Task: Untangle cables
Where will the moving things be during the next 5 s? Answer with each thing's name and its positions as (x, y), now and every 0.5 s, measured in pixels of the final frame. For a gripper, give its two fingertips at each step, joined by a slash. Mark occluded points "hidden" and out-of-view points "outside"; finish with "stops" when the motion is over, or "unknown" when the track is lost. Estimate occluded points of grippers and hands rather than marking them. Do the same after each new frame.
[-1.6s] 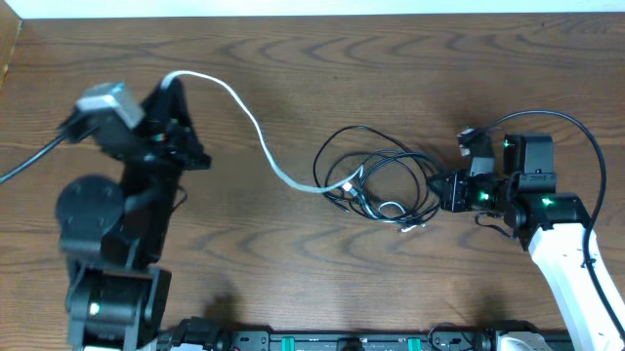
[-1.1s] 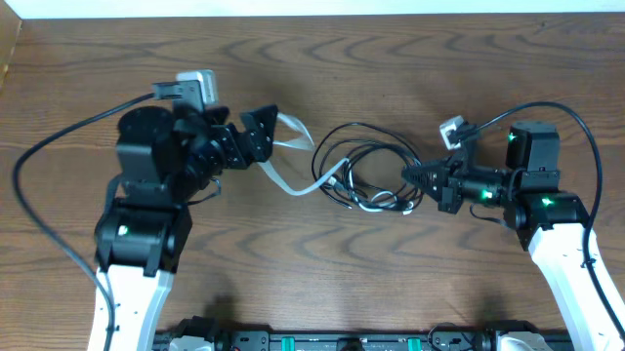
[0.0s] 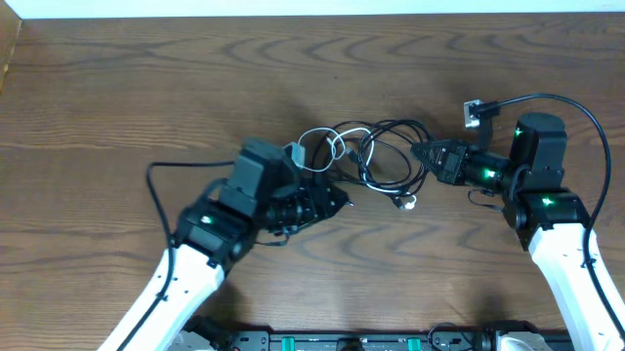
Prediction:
white cable: (347, 158) (349, 158) (349, 158) (348, 156) (362, 152) (380, 143) (384, 143) (385, 144) stops
black cable bundle: (381, 159) (381, 159) (380, 160) (377, 162) (394, 173) (396, 175) (392, 175) (387, 174) (382, 173) stops
robot's left gripper: (324, 208)/(347, 198) (368, 208)/(381, 198) (375, 200)/(387, 189) (378, 191)/(380, 189) (389, 198)/(391, 197) (390, 181)/(391, 181) (379, 174)/(380, 174) (367, 161)/(368, 161) (373, 162)/(374, 162) (376, 160)/(376, 160) (380, 148)/(381, 148)
robot's right gripper: (414, 148)/(414, 148) (414, 148)/(414, 148) (410, 150)/(410, 150) (404, 154)/(404, 154) (444, 177)/(444, 177) (423, 169)/(436, 171) (401, 179)/(413, 176) (395, 185)/(407, 178) (390, 194)/(403, 175) (387, 192)/(395, 175) (387, 193)/(387, 193)

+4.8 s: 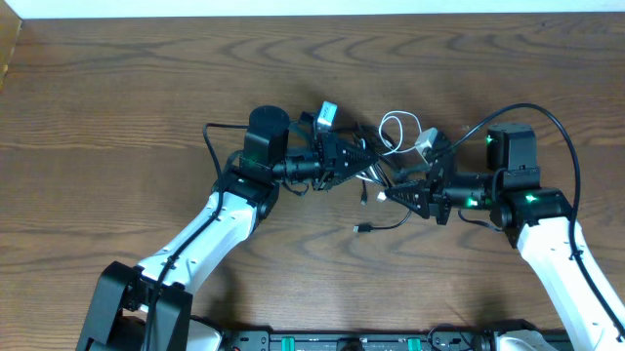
white cable: (387, 147) (384, 151) (377, 149) (370, 149) (372, 154) (374, 158) (375, 162) (375, 160) (372, 154) (375, 152) (371, 143)
black cable bundle: (379, 173) (374, 172) (368, 166) (363, 164) (364, 167) (368, 172) (371, 176) (374, 176) (376, 174) (383, 169) (388, 165)
robot's left gripper: (376, 159)/(377, 158) (373, 135)/(373, 134) (354, 119)/(355, 118) (350, 137)/(351, 136) (370, 152)/(370, 151) (371, 153)/(371, 152) (371, 153)/(371, 152) (371, 153)/(371, 151) (370, 152)/(371, 150) (371, 162)/(373, 159) (359, 150)/(360, 149)
robot's right gripper: (387, 191)/(391, 181) (380, 201)/(380, 201) (385, 205)/(388, 202) (387, 202)/(400, 175) (383, 197)/(397, 171) (384, 193)/(398, 170) (376, 192)/(386, 177) (374, 188)/(378, 182) (381, 179)/(381, 179) (421, 158)/(421, 158) (449, 167)/(449, 167)

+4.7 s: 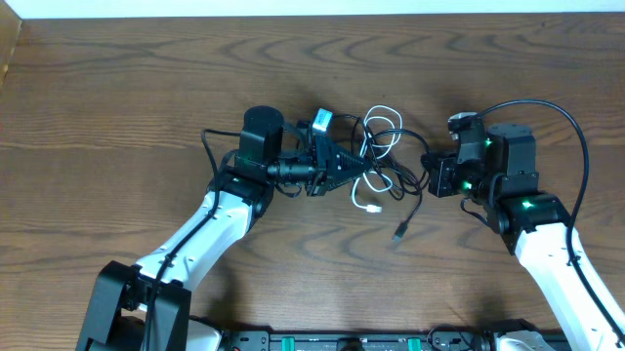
white cable: (377, 152) (367, 137) (318, 137) (269, 137) (244, 130) (226, 130) (191, 149) (125, 134) (101, 102) (182, 86) (261, 84)
black cable bundle: (388, 166) (389, 164) (388, 176) (388, 188) (414, 191) (442, 185) (449, 174) (451, 170) (451, 170) (451, 170) (439, 170)
robot's left gripper: (370, 168)/(371, 167) (323, 111)/(323, 111) (274, 94)/(273, 94) (222, 85)/(222, 86) (142, 93)/(142, 95) (112, 93)/(113, 94) (108, 97)/(109, 98) (24, 31)/(23, 31) outside outside outside
robot's right gripper: (424, 158)/(424, 158) (468, 169)/(468, 169) (474, 172)/(474, 172) (478, 174)/(478, 174) (501, 180)/(501, 180) (554, 191)/(554, 191) (534, 194)/(534, 194) (530, 192)/(530, 192) stops

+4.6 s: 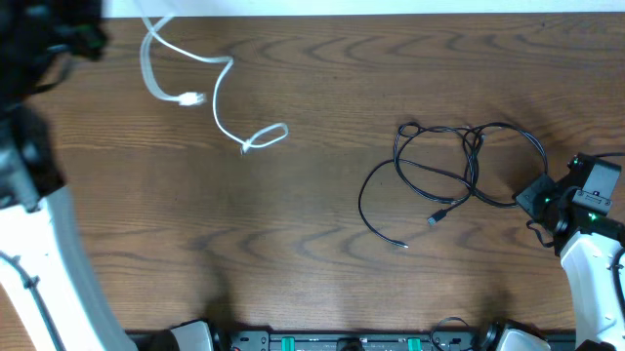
white cable: (203, 84) (275, 84) (347, 83) (389, 86) (312, 101) (297, 122) (288, 135) stops
black cable bundle: (451, 170) (437, 170) (422, 170) (410, 170) (410, 170) (410, 168) stops
robot's left gripper: outside outside outside (416, 2)/(418, 2) (275, 49)/(276, 49) (228, 114)/(241, 110) (213, 125)/(251, 115) (206, 122)/(249, 110) stops
robot's right gripper: (530, 192)/(530, 192) (520, 202)/(520, 202) (458, 210)/(458, 210) (456, 218)/(456, 218) (458, 217)/(458, 217) (462, 210)/(462, 210) (474, 183)/(493, 186) (438, 150)/(465, 146) (383, 139)/(402, 141) (379, 121)/(402, 134) (383, 114)/(385, 115)

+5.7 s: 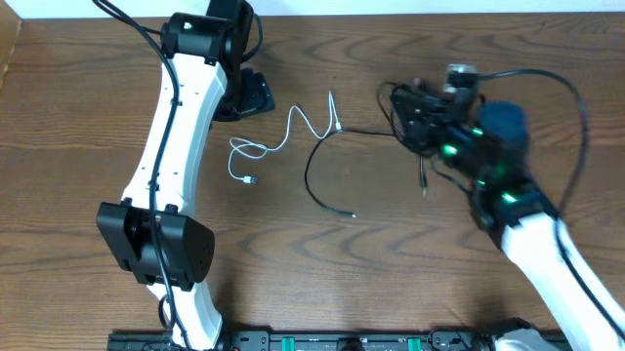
white cable: (285, 135) (285, 135) (285, 135) (285, 135) (285, 135) (285, 135) (285, 135) (285, 135) (285, 135) (275, 134) (249, 132)
black cable bundle: (402, 138) (437, 187) (427, 187) (418, 186) (414, 185) (395, 190) (393, 188) (403, 171) (433, 155) (418, 150) (353, 146)
robot's left gripper: (216, 122)/(263, 109) (305, 116)/(336, 123) (348, 134)/(368, 151) (369, 123)/(387, 148) (382, 115)/(400, 133) (434, 133)/(448, 159) (404, 124)/(439, 142) (365, 111)/(407, 122) (348, 108)/(392, 119) (320, 105)/(364, 112) (288, 97)/(303, 95)
robot's right gripper: (398, 98)/(398, 98) (422, 132)/(422, 132) (412, 157)/(412, 157) (411, 170)/(411, 170) (403, 177)/(403, 177) (386, 179)/(386, 179) (393, 190)/(393, 190) (452, 131)/(452, 131) (608, 77)/(608, 77) outside outside

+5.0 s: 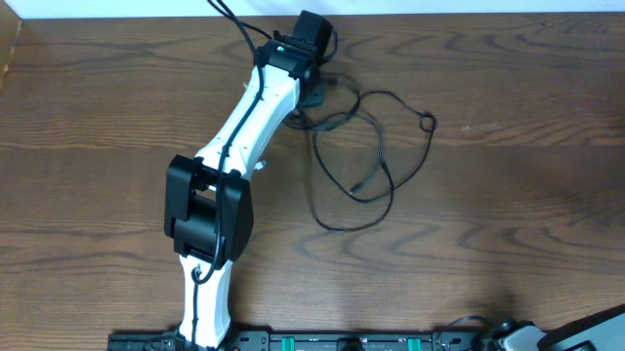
black cable bundle: (353, 146) (408, 146) (426, 137) (427, 144) (428, 157) (429, 169) (406, 164) (400, 174) (400, 174) (402, 172) (426, 183)
robot's left gripper: (288, 97)/(303, 95) (359, 98)/(361, 97) (385, 98)/(387, 96) (380, 115)/(382, 114) (393, 121)/(395, 119) (398, 151)/(399, 149) (376, 136)/(378, 135) (367, 139)/(369, 139) (368, 138)/(370, 138) (372, 139)/(373, 139) (372, 154)/(374, 154)
robot's right gripper: outside outside (491, 108)/(493, 108) (431, 133)/(439, 135) (426, 134)/(436, 136) (465, 148)/(465, 148) (516, 164)/(516, 164) (443, 144)/(453, 140) (431, 151)/(437, 143) (422, 145)/(422, 145) (522, 166)/(526, 169)

